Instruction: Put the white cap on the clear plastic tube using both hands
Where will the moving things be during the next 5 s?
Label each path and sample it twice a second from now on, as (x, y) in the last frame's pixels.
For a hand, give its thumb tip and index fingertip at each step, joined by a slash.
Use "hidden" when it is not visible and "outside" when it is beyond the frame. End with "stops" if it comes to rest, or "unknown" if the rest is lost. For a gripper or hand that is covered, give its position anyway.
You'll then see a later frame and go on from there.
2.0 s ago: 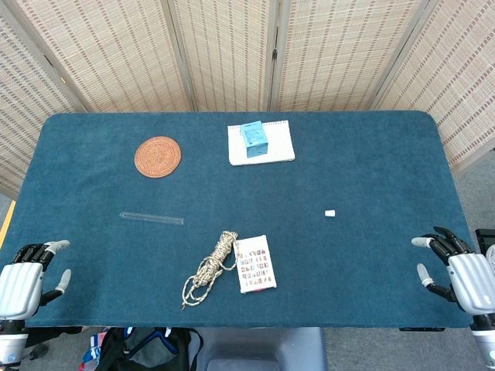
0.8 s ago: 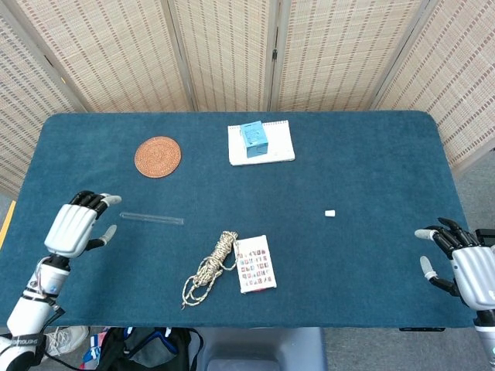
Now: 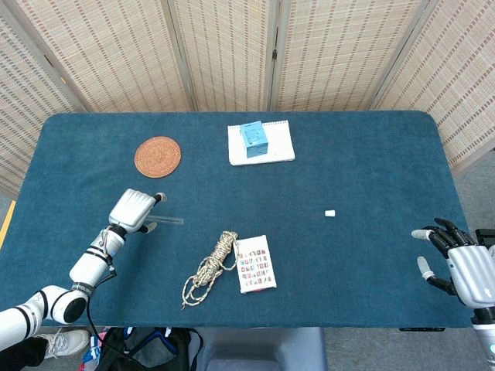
left hand: (155, 224)/(165, 199) (158, 226)/(163, 209) (156, 223)/(160, 212) (157, 224)/(160, 214) (157, 221)/(159, 213) (159, 220)/(160, 210) (159, 221)/(162, 211) (157, 223)/(159, 213) (154, 224)/(156, 214) (151, 225)/(153, 215) (150, 226)/(153, 216)
right hand: (420, 258)/(412, 233) (419, 257)/(411, 233) (420, 257)/(413, 233) (422, 257)/(415, 233) (424, 257)/(416, 233) (425, 243)/(418, 221) (401, 224)/(387, 214) (375, 217)/(363, 211) (356, 215)/(346, 212) (343, 215)/(335, 214) (335, 214)/(325, 212)

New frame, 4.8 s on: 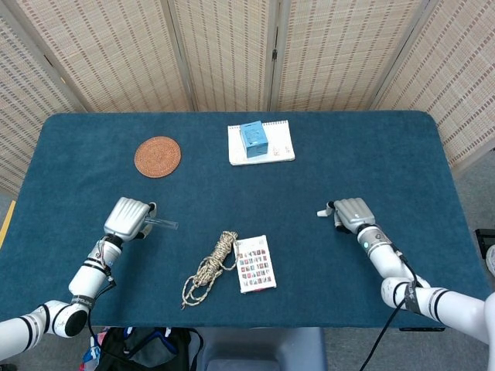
clear plastic tube: (145, 220) (145, 221) (145, 221) (144, 221) (144, 222) (144, 223) (143, 223) (143, 223) (145, 222) (159, 220) (185, 222)
small white cap: (322, 213) (319, 213) (319, 213) (319, 213) (319, 213) (319, 213) (319, 213) (319, 212) (316, 207) (298, 205) (271, 210)
left hand: (150, 226)/(152, 216) (151, 226)/(153, 216) (150, 226)/(152, 216) (150, 226)/(152, 216) (151, 227)/(152, 218) (150, 228)/(152, 219) (150, 229)/(151, 220) (149, 229)/(151, 220) (151, 227)/(153, 218) (167, 225)/(169, 215) (194, 225)/(196, 216)
right hand: (336, 214)/(327, 213) (333, 214)/(322, 211) (332, 213)/(323, 197) (330, 213)/(323, 189) (325, 218)/(321, 203) (321, 218)/(319, 206) (319, 216)/(317, 207) (318, 215)/(317, 207) (315, 211)/(315, 203) (297, 209)/(296, 201) (273, 215)/(269, 205)

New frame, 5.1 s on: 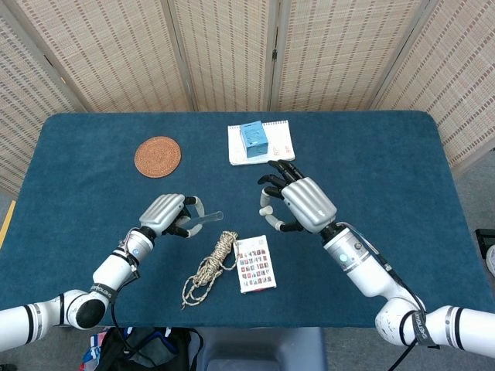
clear plastic tube: (191, 223) (205, 226) (213, 228) (214, 230) (214, 230) (215, 230) (214, 230) (201, 224) (193, 216) (196, 216) (198, 215)
small white cap: (266, 211) (248, 216) (247, 220) (246, 221) (244, 223) (243, 224) (247, 228) (234, 225) (224, 220) (228, 220) (229, 219)
left hand: (200, 226)/(202, 216) (214, 230)/(216, 220) (220, 232)/(222, 222) (220, 233)/(223, 224) (221, 233)/(224, 224) (223, 234)/(225, 225) (222, 234)/(224, 225) (206, 229)/(207, 220) (196, 221)/(197, 213) (200, 221)/(202, 213) (201, 221)/(205, 207)
right hand: (268, 216)/(264, 206) (251, 222)/(246, 211) (248, 225)/(244, 214) (247, 226)/(244, 216) (246, 229)/(241, 218) (244, 230)/(240, 219) (244, 228)/(251, 226) (259, 222)/(257, 213) (288, 210)/(287, 200) (300, 208)/(300, 198) (310, 206)/(310, 195)

